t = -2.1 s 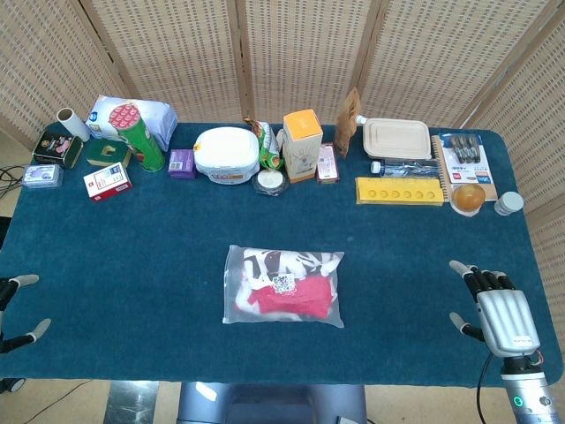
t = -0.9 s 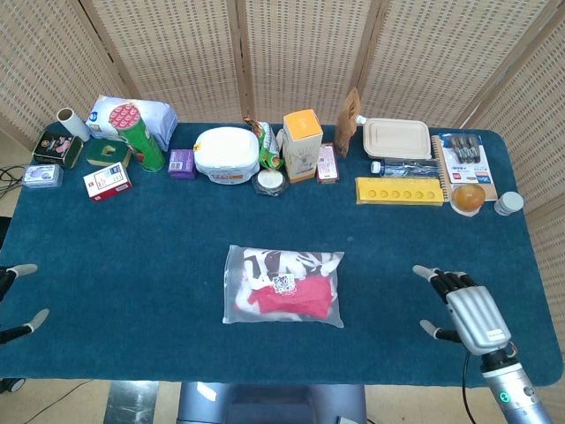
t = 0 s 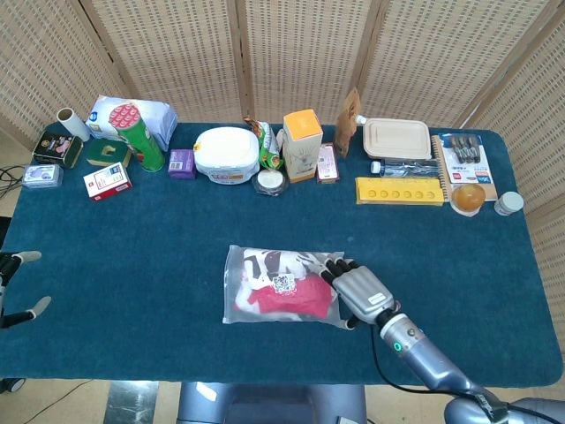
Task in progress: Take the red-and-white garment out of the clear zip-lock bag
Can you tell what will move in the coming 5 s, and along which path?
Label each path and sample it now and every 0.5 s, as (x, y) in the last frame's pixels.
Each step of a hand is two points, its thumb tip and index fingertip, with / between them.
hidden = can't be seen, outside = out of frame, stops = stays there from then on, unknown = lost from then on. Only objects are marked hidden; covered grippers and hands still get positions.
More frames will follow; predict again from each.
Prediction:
clear zip-lock bag: (282, 286) (282, 285) (284, 284) (279, 285) (268, 298) (266, 297) (262, 298) (258, 299) (254, 300) stops
red-and-white patterned garment: (285, 285) (285, 284) (287, 282) (279, 285) (270, 299) (268, 298) (265, 300) (261, 301) (255, 302) stops
left robot hand: (50, 298)/(41, 254) (46, 298)/(36, 254) (45, 296)/(34, 253) (49, 301)/(40, 258) (62, 301)/(56, 258) (95, 294)/(95, 255) (136, 286)/(141, 253) (175, 291)/(181, 260) (199, 298)/(208, 267) (207, 300)/(220, 269) (208, 297)/(221, 269)
right robot hand: (340, 323)/(313, 262) (320, 320)/(298, 267) (319, 314)/(305, 262) (312, 311)/(291, 265) (307, 314)/(290, 277) (311, 312)/(294, 278) (311, 314)/(292, 279) (307, 314)/(288, 280) (301, 314)/(283, 282) stops

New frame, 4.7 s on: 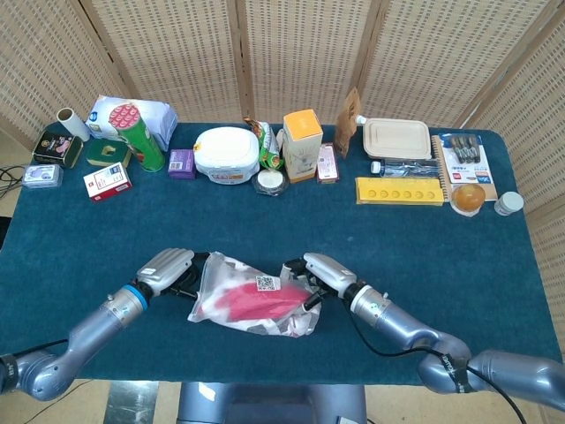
clear zip-lock bag: (254, 296) (250, 299) (250, 300) (254, 296) (262, 292) (268, 290) (269, 293) (267, 299) (268, 303) (272, 305) (277, 306)
red-and-white patterned garment: (256, 298) (252, 301) (251, 301) (255, 297) (262, 292) (267, 290) (267, 292) (265, 298) (266, 303) (269, 306) (274, 307)
left robot hand: (207, 299)/(220, 267) (209, 297)/(222, 271) (208, 295)/(220, 273) (205, 288)/(210, 271) (210, 286)/(212, 272) (215, 286)/(216, 273) (214, 287)/(215, 275) (210, 295)/(211, 283) (215, 308)/(215, 296) (219, 314)/(218, 303) (227, 320)/(225, 309)
right robot hand: (302, 310)/(283, 278) (297, 314)/(278, 283) (296, 314)/(277, 282) (298, 311)/(280, 279) (308, 304)/(282, 264) (320, 299)/(292, 250) (336, 296)/(313, 248) (355, 299)/(336, 255) (353, 322)/(334, 286) (355, 326)/(335, 288) (353, 330)/(333, 290)

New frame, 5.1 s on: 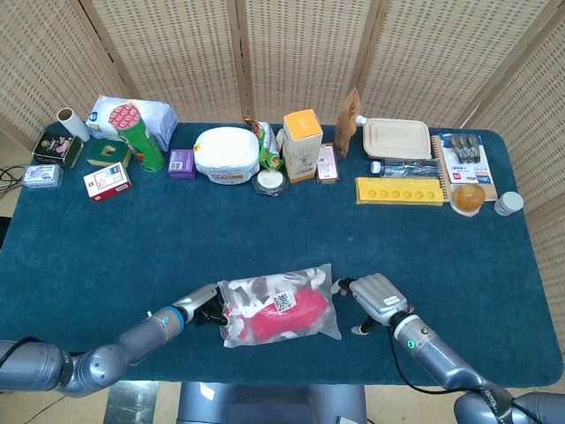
clear zip-lock bag: (278, 306) (285, 305) (287, 298) (287, 292) (285, 287) (287, 290) (287, 291) (287, 291) (286, 290) (287, 290) (294, 285)
red-and-white patterned garment: (275, 307) (282, 307) (284, 300) (284, 293) (283, 288) (284, 291) (284, 291) (284, 291) (283, 291) (283, 291) (286, 286)
left robot hand: (229, 322)/(227, 310) (237, 320)/(236, 308) (239, 312)/(237, 301) (238, 304)/(237, 292) (236, 299)/(235, 288) (238, 306)/(236, 294) (238, 307)/(236, 295) (239, 308)/(236, 296) (238, 309)/(236, 298) (237, 309)/(236, 298) (234, 301)/(233, 289)
right robot hand: (352, 330)/(333, 291) (346, 332)/(331, 292) (342, 315)/(330, 271) (338, 310)/(333, 262) (337, 314)/(337, 264) (342, 320)/(348, 278) (336, 318)/(346, 283) (328, 316)/(339, 284) (322, 311)/(333, 285) (328, 307)/(329, 285) (339, 302)/(336, 281)

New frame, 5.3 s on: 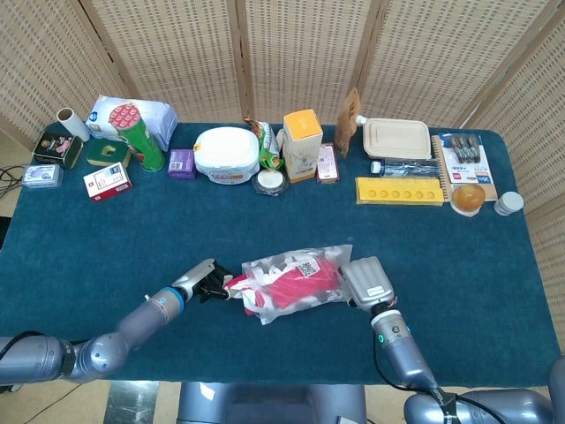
clear zip-lock bag: (299, 281) (315, 275) (328, 267) (339, 262) (351, 256) (350, 249) (340, 242) (349, 238) stops
red-and-white patterned garment: (288, 283) (288, 276) (280, 268) (261, 258) (241, 252) (235, 252) (235, 253) (232, 260) (227, 276) stops
left robot hand: (231, 294)/(230, 282) (222, 285)/(221, 273) (203, 274)/(203, 262) (177, 259)/(176, 246) (155, 247)/(153, 234) (156, 243)/(156, 218) (168, 241)/(170, 198) (142, 242)/(124, 179) (105, 254)/(81, 191) (72, 284)/(45, 226) (41, 318)/(11, 266)
right robot hand: (346, 299)/(342, 278) (364, 292)/(360, 271) (378, 286)/(373, 264) (389, 281)/(385, 259) (397, 279)/(393, 256) (394, 280)/(391, 249) (385, 281)/(384, 238) (397, 277)/(391, 222) (412, 270)/(406, 221) (439, 275)/(438, 232) (469, 283)/(474, 246)

